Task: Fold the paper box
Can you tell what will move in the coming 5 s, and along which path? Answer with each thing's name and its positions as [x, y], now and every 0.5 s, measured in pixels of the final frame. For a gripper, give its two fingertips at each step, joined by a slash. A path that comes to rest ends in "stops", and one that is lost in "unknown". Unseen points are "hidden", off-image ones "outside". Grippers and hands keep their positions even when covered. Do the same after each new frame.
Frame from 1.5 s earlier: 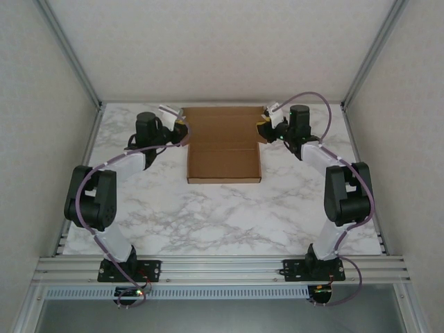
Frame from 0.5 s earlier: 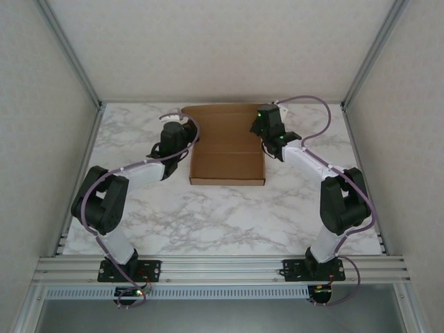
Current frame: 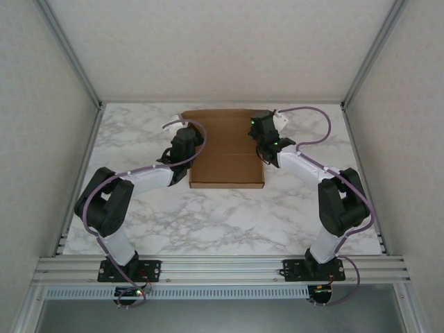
brown cardboard box: [226, 148] [226, 154] [226, 159] [226, 166] [224, 168] [222, 167] [223, 167] [224, 168] stops
robot's left gripper: [191, 126]/[191, 126] [191, 128]/[192, 127] [189, 137]/[190, 136] [187, 144]/[188, 144] [184, 151]/[186, 151] [183, 148]/[185, 148] [183, 153]/[187, 152] [187, 149]/[189, 148] [187, 155]/[187, 155] stops
robot's right gripper: [260, 127]/[262, 129] [261, 129]/[263, 131] [261, 137]/[262, 138] [260, 144]/[260, 144] [259, 147]/[259, 147] [256, 141]/[256, 141] [256, 144]/[256, 144] [259, 145]/[260, 145] [259, 153]/[262, 154] [262, 162]/[271, 163] [275, 140]/[285, 142]

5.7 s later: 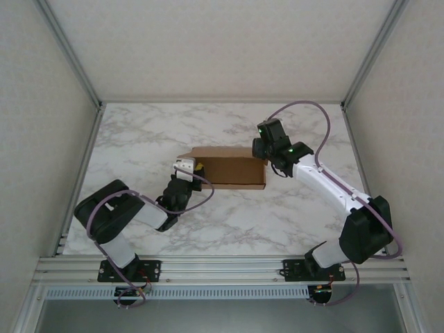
brown cardboard box: [228, 167] [232, 171] [234, 173] [234, 173] [235, 173] [235, 173] [235, 174] [234, 176] [234, 174] [232, 171] [230, 169]
robot's left gripper: [190, 162]/[200, 164] [197, 170]/[210, 174] [188, 177]/[203, 181] [173, 174]/[182, 174] [184, 155]/[196, 153] [193, 164]/[203, 160] [193, 172]/[202, 168] [195, 176]/[201, 173] [196, 172]/[200, 170] [194, 162]/[199, 161] [196, 160]/[198, 159]
robot's right gripper: [259, 146]/[272, 146] [259, 155]/[272, 156] [256, 156]/[271, 157] [256, 164]/[271, 164] [259, 167]/[275, 167] [266, 166]/[280, 172] [265, 170]/[277, 176] [265, 175]/[272, 179] [266, 175]/[271, 178] [266, 170]/[278, 177] [258, 166]/[271, 175]

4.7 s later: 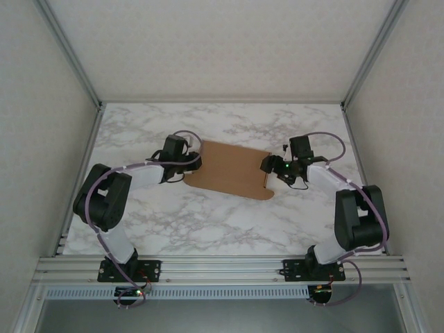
brown cardboard box: [231, 170] [230, 169] [227, 167] [224, 164] [224, 163] [224, 162] [223, 161] [221, 159] [219, 164] [222, 164] [220, 168]
robot's left gripper: [195, 160]/[199, 160] [196, 160]/[198, 159] [196, 159]/[197, 159] [192, 155]/[192, 155] [192, 155]/[192, 155] [194, 156]/[194, 156] [191, 154]/[191, 154] [185, 156]/[190, 154] [179, 158]/[187, 156] [184, 156]/[197, 164] [182, 164]/[187, 165]
robot's right gripper: [263, 168]/[276, 176] [258, 166]/[270, 177] [255, 163]/[264, 175] [253, 160]/[258, 170] [253, 158]/[261, 169] [252, 163]/[261, 174] [252, 157]/[257, 167] [253, 155]/[256, 161] [252, 159]/[255, 164] stops

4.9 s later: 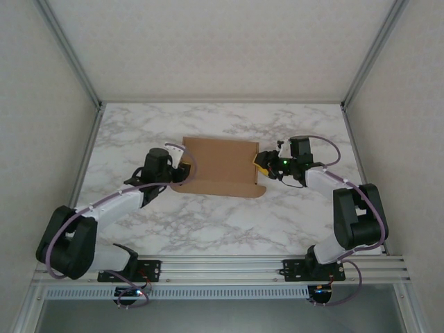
brown cardboard box: [219, 167] [221, 171] [223, 176] [220, 176] [219, 172] [221, 168] [223, 168] [226, 170] [229, 162] [227, 165] [225, 168]
robot's left gripper: [181, 162]/[188, 165] [184, 167]/[185, 167] [188, 165]/[188, 165] [186, 162]/[186, 162] [186, 160]/[186, 160] [182, 163]/[187, 162] [193, 155]/[203, 161] [215, 174]/[220, 187] [220, 168]/[226, 179] [217, 168]/[223, 182] [216, 172]/[222, 190]
robot's right gripper: [252, 161]/[257, 167] [253, 164]/[258, 170] [253, 165]/[263, 175] [254, 168]/[266, 179] [249, 164]/[259, 176] [243, 162]/[249, 169] [246, 160]/[252, 167] [245, 163]/[251, 169] [248, 159]/[253, 166] [247, 162]/[251, 170] [245, 164]/[249, 174]

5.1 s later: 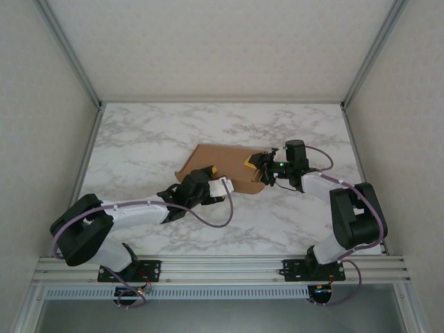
brown cardboard box: [224, 169] [219, 164] [216, 162] [218, 164] [222, 172] [222, 187] [223, 189] [222, 187] [222, 185] stops
robot's left gripper: [215, 171]/[222, 189] [210, 160]/[217, 174] [210, 159]/[216, 172] [211, 160]/[215, 172] [216, 164]/[219, 176] [217, 180]/[217, 191] [222, 174]/[223, 194] [222, 166]/[225, 186] [224, 154]/[228, 175] [174, 141]/[189, 153] [161, 164]/[176, 175]
robot's right gripper: [245, 164]/[248, 173] [243, 159]/[245, 169] [243, 155]/[246, 172] [255, 153]/[258, 173] [275, 154]/[286, 169] [273, 158]/[286, 167] [265, 162]/[279, 169] [262, 159]/[277, 165] [263, 156]/[277, 161] [269, 166]/[284, 157] [269, 177]/[281, 166]

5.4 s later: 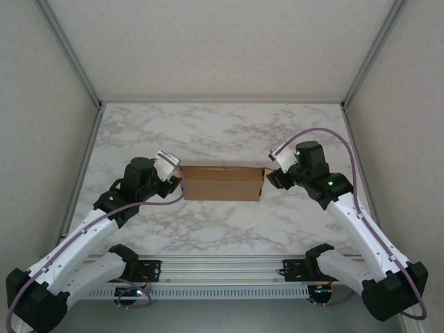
brown cardboard box: [222, 183] [222, 183] [222, 182] [223, 180] [224, 178] [225, 177] [226, 175] stops
robot's left gripper: [163, 164]/[177, 173] [167, 160]/[178, 170] [173, 161]/[180, 166] [180, 161]/[182, 163] [183, 160]/[183, 160] [184, 159]/[184, 159] [186, 157]/[186, 157] [185, 157]/[185, 157] [185, 158]/[185, 158] [187, 159]/[188, 159] [189, 161]/[189, 161]
robot's right gripper: [270, 173]/[281, 162] [269, 173]/[278, 164] [268, 170]/[272, 166] [265, 168]/[268, 165] [266, 163]/[266, 163] [267, 162]/[267, 162] [267, 161]/[267, 161] [267, 160]/[267, 160] [267, 161]/[267, 161] [269, 162]/[269, 162] [270, 164]/[270, 164]

